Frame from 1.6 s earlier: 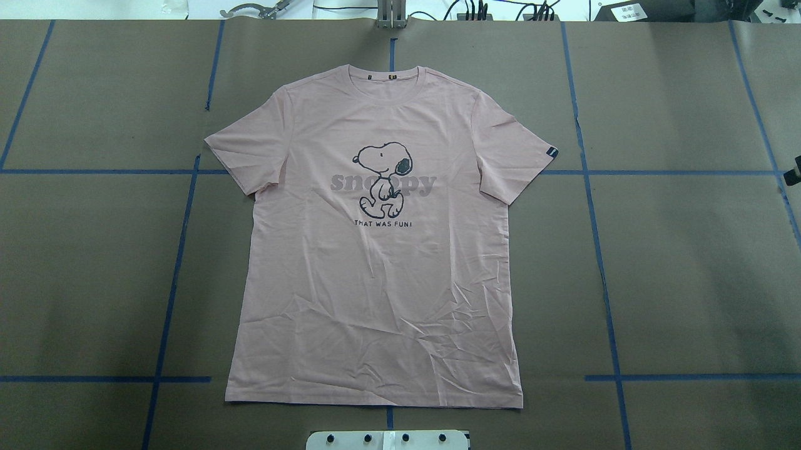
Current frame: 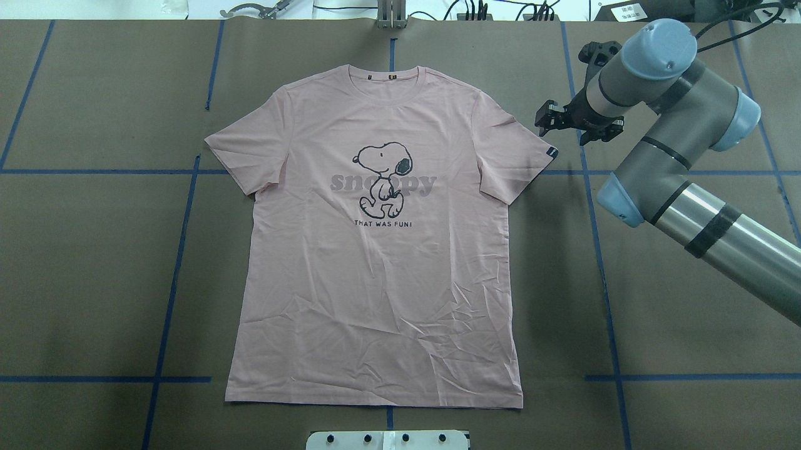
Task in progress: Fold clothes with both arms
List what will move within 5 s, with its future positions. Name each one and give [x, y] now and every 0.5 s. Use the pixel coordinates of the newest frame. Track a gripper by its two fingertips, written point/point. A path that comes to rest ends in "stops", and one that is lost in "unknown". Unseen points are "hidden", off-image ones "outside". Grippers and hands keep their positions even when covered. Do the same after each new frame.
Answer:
robot's left gripper: outside outside outside outside outside outside outside outside outside [76, 120]/[117, 121] [155, 132]/[192, 129]
robot's right gripper: [542, 132]/[580, 141] [535, 139]/[568, 146] [539, 147]/[565, 152] [551, 152]/[553, 152] [530, 143]/[531, 143] [475, 138]/[476, 139] [447, 128]/[460, 132] [429, 110]/[470, 121] [463, 101]/[505, 116] [522, 98]/[563, 118] [543, 111]/[584, 130]

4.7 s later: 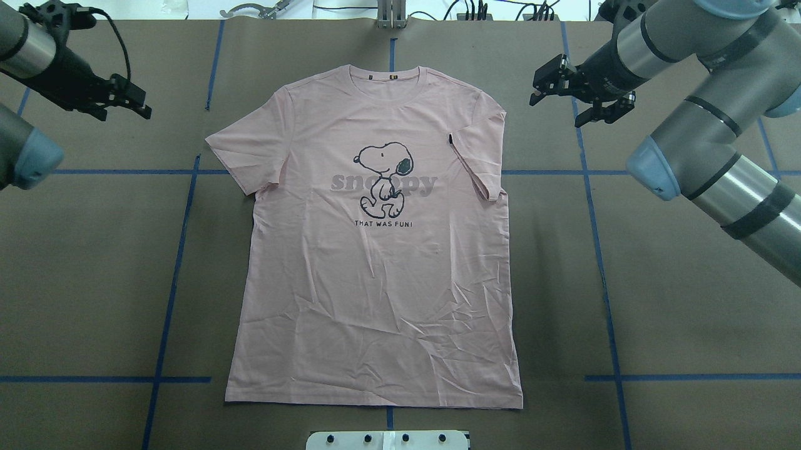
robot's left gripper: [108, 119]/[149, 118] [169, 138]/[206, 135] [182, 134]/[215, 133] [191, 140]/[220, 139] [198, 141]/[225, 142] [207, 142]/[221, 142] [223, 135]/[223, 135] [280, 133]/[280, 133] [302, 130]/[302, 130] [303, 124]/[303, 124] [299, 122]/[316, 118]
robot's right gripper: [531, 103]/[573, 122] [547, 115]/[589, 134] stops

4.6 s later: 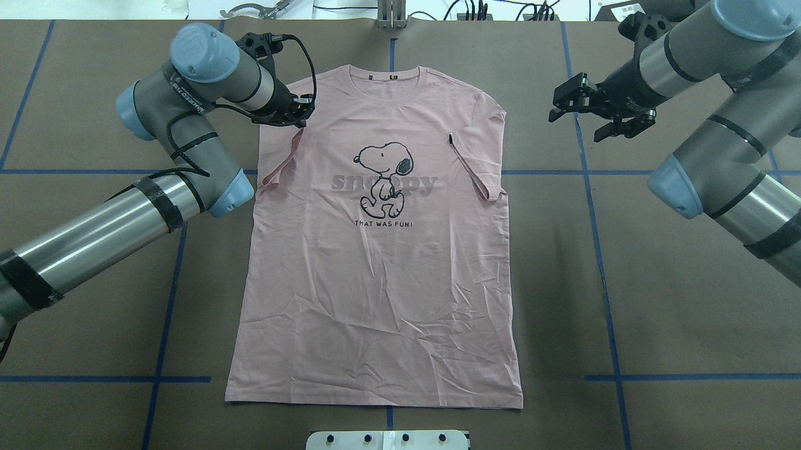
robot's left gripper: [303, 124]/[304, 124] [298, 121]/[319, 116] [278, 132]/[306, 126] [248, 157]/[277, 150] [208, 187]/[241, 178] [198, 194]/[233, 183] [199, 195]/[235, 183] [199, 196]/[235, 183] [199, 196]/[235, 183] [199, 196]/[235, 183] [220, 219]/[256, 203]
robot's right gripper: [551, 119]/[592, 137] [546, 117]/[588, 135] [532, 126]/[573, 149] [516, 197]/[556, 225] [487, 298]/[527, 329] [487, 378]/[524, 410] [497, 392]/[530, 421] [501, 392]/[530, 417] [502, 393]/[530, 416] [513, 399]/[519, 404] [515, 387]/[515, 388]

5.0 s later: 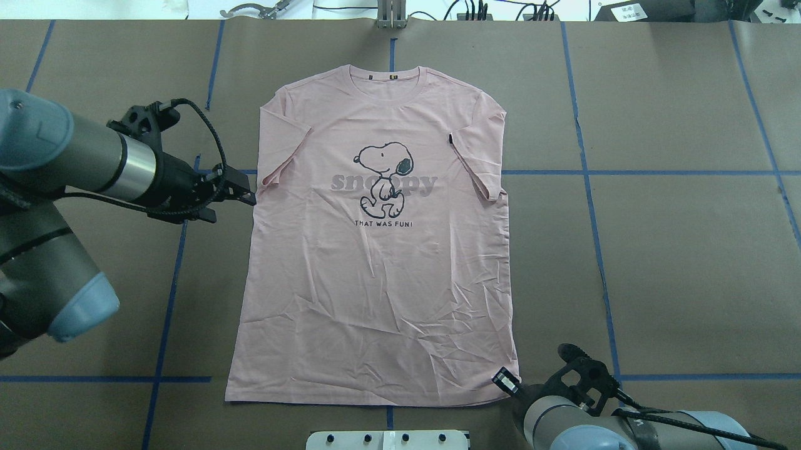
robot's left gripper: [218, 217]/[254, 201] [250, 303]/[285, 283] [251, 369]/[287, 348] [238, 386]/[274, 366] [229, 389]/[265, 369] [216, 392]/[252, 372] [217, 393]/[251, 374] [217, 394]/[250, 376] [219, 394]/[249, 378] [225, 392]/[245, 381] [239, 388]/[240, 388]

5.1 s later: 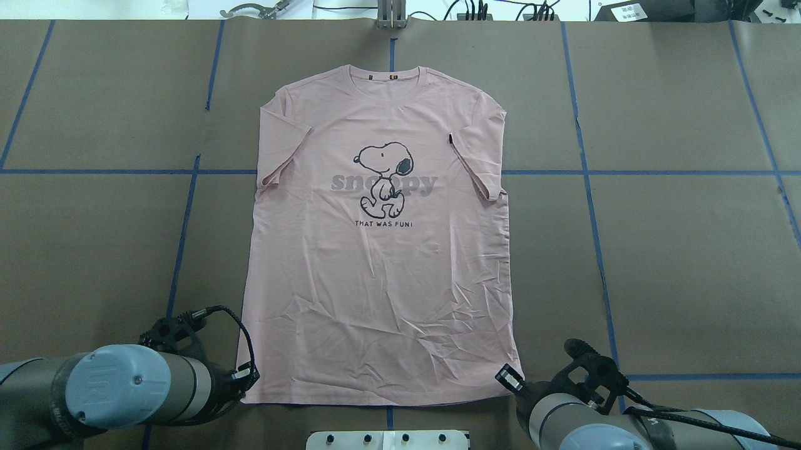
pink Snoopy T-shirt: [379, 241] [384, 250] [385, 249] [383, 217] [382, 185] [379, 170] [378, 163] stops
robot's left gripper: [241, 392]/[242, 391] [250, 411]/[251, 411] [257, 383]/[258, 382] [263, 281]/[264, 280] [256, 177]/[256, 176] [252, 120]/[253, 120] [255, 108]/[256, 108] [258, 111]/[259, 111] [254, 116]/[259, 113] [253, 115]/[265, 109] [252, 114]/[265, 109]
robot's right gripper: [518, 386]/[518, 386] [535, 391]/[536, 392] [529, 365]/[530, 365] [506, 268]/[507, 269] [503, 163]/[504, 163] [504, 122]/[505, 123] [499, 116]/[500, 117] [496, 114]/[497, 115] [486, 100]/[499, 109] [478, 107]/[505, 127] [492, 174]/[519, 199]

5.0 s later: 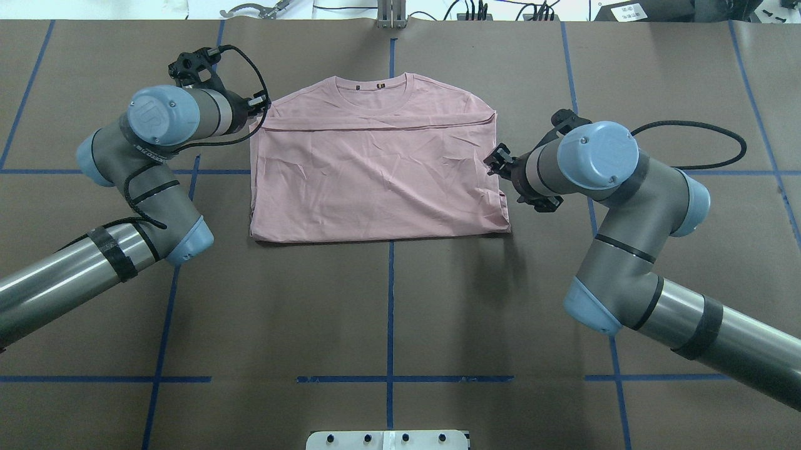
pink Snoopy T-shirt: [378, 161] [378, 161] [378, 161] [378, 161] [387, 174] [419, 216] [451, 293] [454, 310] [456, 318] stops
robot's left gripper: [252, 114]/[265, 109] [254, 114]/[266, 108] [255, 114]/[267, 107] [253, 115]/[266, 108] [253, 114]/[266, 108] [256, 112]/[268, 106] [267, 120]/[279, 112] [272, 174]/[287, 162] [288, 270]/[306, 257] [301, 303]/[322, 289] [296, 298]/[317, 284]
robot's right gripper: [492, 173]/[518, 198] [489, 195]/[516, 221] [489, 207]/[516, 232] [493, 216]/[511, 231] [504, 225]/[505, 226] [531, 288]/[531, 289] [528, 427]/[530, 428] [524, 393]/[552, 413] [531, 235]/[574, 261] [530, 216]/[573, 239] [531, 217]/[574, 240]

